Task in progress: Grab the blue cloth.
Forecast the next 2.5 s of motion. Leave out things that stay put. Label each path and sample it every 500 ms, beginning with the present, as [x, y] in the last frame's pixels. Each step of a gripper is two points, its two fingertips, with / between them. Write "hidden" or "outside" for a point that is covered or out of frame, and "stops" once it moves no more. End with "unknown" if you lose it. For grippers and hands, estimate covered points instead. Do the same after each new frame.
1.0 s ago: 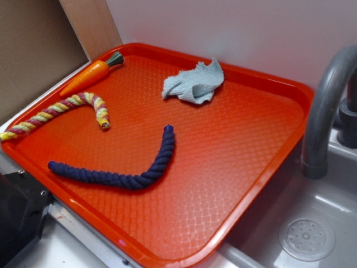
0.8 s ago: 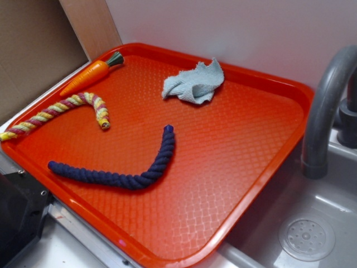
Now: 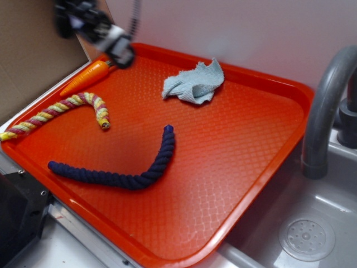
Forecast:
robot's right gripper: [110, 44]/[133, 59] [141, 52]/[166, 67] [152, 56]/[176, 70] [168, 68]/[191, 83] [188, 80]/[208, 91] [188, 75]/[200, 80]

